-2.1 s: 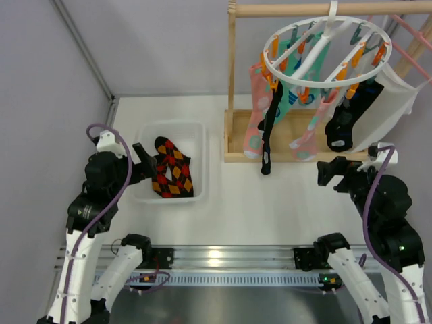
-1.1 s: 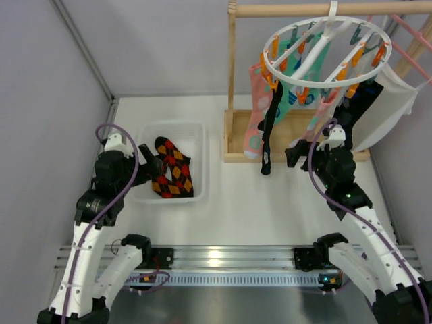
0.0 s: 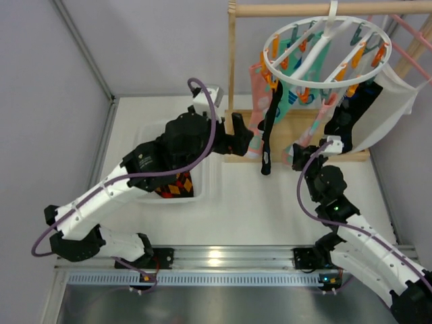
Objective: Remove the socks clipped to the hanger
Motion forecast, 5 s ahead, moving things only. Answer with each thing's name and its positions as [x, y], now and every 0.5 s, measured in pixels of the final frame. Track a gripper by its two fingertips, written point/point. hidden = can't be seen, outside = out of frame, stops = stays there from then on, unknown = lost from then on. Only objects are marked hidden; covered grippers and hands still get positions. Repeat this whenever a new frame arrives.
pink dotted sock: [309, 134] [300, 143] [297, 147] [296, 148] [297, 151] [299, 158] [298, 175] [287, 176] [245, 166] [185, 150] [169, 152]
mint green patterned sock: [312, 71] [316, 70] [321, 69] [323, 69] [321, 69] [317, 69] [315, 71] [313, 71] stops
left gripper: [236, 113]/[251, 135] [297, 85]/[313, 110] [318, 91]/[332, 111] [320, 84]/[331, 100] [319, 83]/[329, 98] [318, 88]/[329, 101] [322, 101]/[331, 118] [225, 129]/[258, 137] [128, 155]/[163, 146] [95, 168]/[138, 150] [125, 161]/[164, 150]
right gripper: [294, 144]/[300, 145] [286, 150]/[290, 152] [284, 156]/[288, 157] [284, 158]/[287, 159] [283, 159]/[286, 160] [283, 160]/[286, 162] [285, 165]/[288, 167] [273, 167]/[276, 168] [231, 162]/[233, 161] [179, 147]/[184, 142] [198, 158]/[208, 137]

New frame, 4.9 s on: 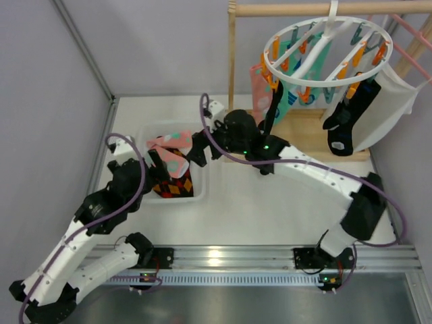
black sock: [270, 127] [270, 127] [270, 127] [272, 126] [280, 131] [285, 134] [286, 135] [286, 135] [285, 139] [282, 150] [238, 149]
pink dotted sock: [258, 111] [258, 111] [258, 111] [259, 112] [261, 113] [258, 114] [260, 117] [266, 120] [264, 120] stops
mint green patterned sock: [312, 71] [312, 71] [312, 71] [315, 71] [318, 70] [303, 70] [302, 70] [309, 69] [305, 70] [304, 70] [295, 73]
black sock: [348, 117] [348, 117] [348, 117] [348, 116] [353, 110] [354, 107] stops
left gripper: [111, 163]/[152, 150] [225, 147]/[250, 151] [249, 122]/[282, 130] [262, 131]/[269, 131] [273, 141]/[279, 141] [279, 145]/[284, 145] [280, 149]/[286, 149] [281, 151]/[287, 151] [281, 154]/[287, 154] [276, 162]/[282, 161] [231, 137]/[239, 137]
right gripper: [188, 157]/[196, 136] [266, 159]/[292, 146] [287, 163]/[315, 152] [290, 153]/[318, 142] [286, 116]/[315, 109] [266, 93]/[288, 90] [271, 82]/[290, 80] [266, 79]/[284, 78] [275, 78]/[287, 78] [277, 78]/[289, 79] [272, 89]/[296, 87]

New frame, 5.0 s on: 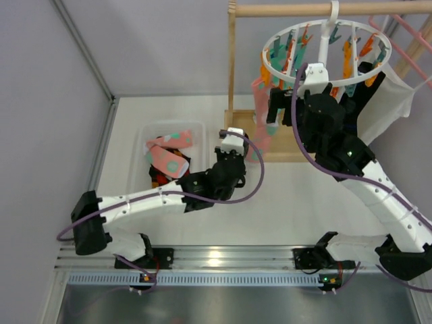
black sock: [234, 148] [189, 140] [179, 145] stops
pink dotted sock: [262, 120] [263, 121] [262, 120] [262, 120] [263, 120] [267, 120] [256, 131] [278, 143] [295, 148] [298, 154] [298, 154]
mint green patterned sock: [277, 89] [277, 90] [278, 90] [278, 90] [278, 90] [278, 90] [270, 98] [264, 101] [261, 111] stops
mint green patterned sock: [294, 73] [298, 73] [298, 73] [298, 73] [298, 74] [297, 74] [294, 75] [280, 84] [270, 92] stops
black sock: [355, 105] [354, 105] [354, 105] [353, 106] [353, 106] [353, 106] [354, 104] [351, 99] [348, 85] stops
left gripper: [227, 135]/[235, 135] [169, 122]/[179, 120] [140, 122]/[178, 106] [200, 118]/[224, 125] [242, 117]/[255, 134] [257, 120]/[264, 129] [250, 137]/[254, 141] [273, 152]/[278, 153] [296, 158]/[302, 160] [300, 162]/[305, 163] [301, 163]/[306, 163]
right gripper: [272, 90]/[297, 88] [283, 132]/[312, 124] [280, 138]/[308, 130] [289, 148]/[316, 139] [293, 158]/[319, 146] [289, 167]/[315, 152] [305, 166]/[331, 153] [316, 138]/[342, 129] [299, 102]/[316, 85] [286, 80]/[306, 77] [278, 81]/[296, 79]

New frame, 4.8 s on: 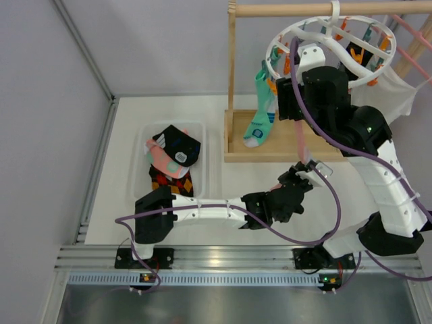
pink dotted sock: [298, 154] [299, 154] [295, 154] hidden [189, 144] [178, 154] [170, 155] stops
left gripper: [300, 162]/[306, 163] [301, 163]/[306, 164] [301, 165]/[306, 166] [264, 157]/[270, 158] [197, 129]/[204, 130] [157, 120]/[187, 113] [204, 122]/[222, 121] [243, 119]/[262, 136] [240, 106]/[270, 122] [248, 99]/[273, 116] [260, 112]/[267, 117]
right gripper: [277, 80]/[298, 78] [279, 81]/[294, 79] [283, 82]/[294, 80] [277, 83]/[299, 81] [297, 109]/[313, 99] [306, 120]/[319, 108] [314, 132]/[331, 123] [308, 153]/[340, 146] [309, 166]/[337, 151] [300, 180]/[323, 157] [298, 184]/[319, 158]

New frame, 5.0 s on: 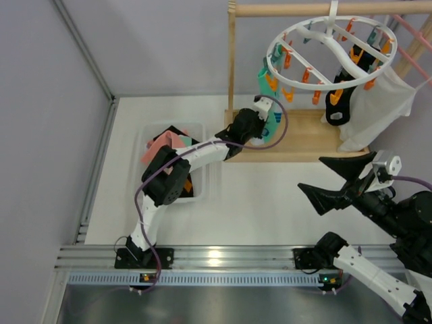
mint green patterned sock: [265, 109] [282, 118] [298, 127] [312, 139] [317, 146] [316, 146] [315, 147] [310, 158] [285, 174] [227, 142] [188, 143]
mint green patterned sock: [272, 97] [270, 92] [268, 87] [267, 107] [268, 116] stops
black sock: [345, 84] [340, 82] [335, 81] [316, 79] [304, 78] stops
left gripper: [261, 113]/[266, 117] [286, 133]/[291, 135] [311, 152]/[317, 152] [320, 164]/[325, 165] [321, 169]/[328, 172] [320, 168]/[326, 171] [319, 169]/[325, 172] [318, 173]/[324, 175] [287, 169]/[293, 171] [215, 132]/[221, 134] [179, 123]/[185, 125]
right gripper: [298, 184]/[319, 158] [324, 160]/[352, 144] [350, 136]/[384, 131] [317, 108]/[345, 104] [288, 87]/[311, 84] [280, 84]/[301, 81] [283, 82]/[313, 79] [285, 81]/[307, 79] [281, 83]/[325, 79] [294, 106]/[313, 96] [294, 117]/[312, 106]

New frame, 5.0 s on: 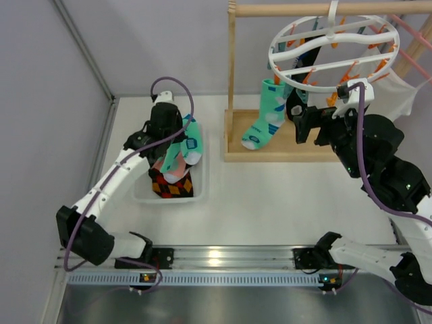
mint green patterned sock: [185, 144] [176, 149] stops
mint green patterned sock: [267, 117] [269, 117] [269, 118] [269, 118] [269, 117] [272, 115] [278, 118] [273, 118] [263, 116] [289, 139] [309, 148]
black sock: [300, 79] [301, 79] [301, 79] [301, 79] [301, 79] [301, 79] [302, 79] [302, 79] [302, 80] [285, 87] [273, 91]
left gripper: [176, 123]/[182, 125] [167, 140]/[175, 138] [150, 139]/[179, 128] [245, 128]/[251, 147] [255, 122]/[272, 129] [254, 112]/[268, 121] [262, 113]/[271, 126] [263, 117]/[269, 126] [256, 127]/[260, 133] [283, 145]/[289, 147] [307, 165]/[313, 166]
right gripper: [294, 118]/[312, 107] [297, 124]/[313, 114] [306, 129]/[325, 122] [322, 141]/[358, 135] [320, 157]/[351, 142] [306, 167]/[334, 146] [298, 174]/[322, 148] [298, 174]/[321, 148] [296, 171]/[321, 145] [340, 120]/[377, 115] [316, 99]/[338, 83]

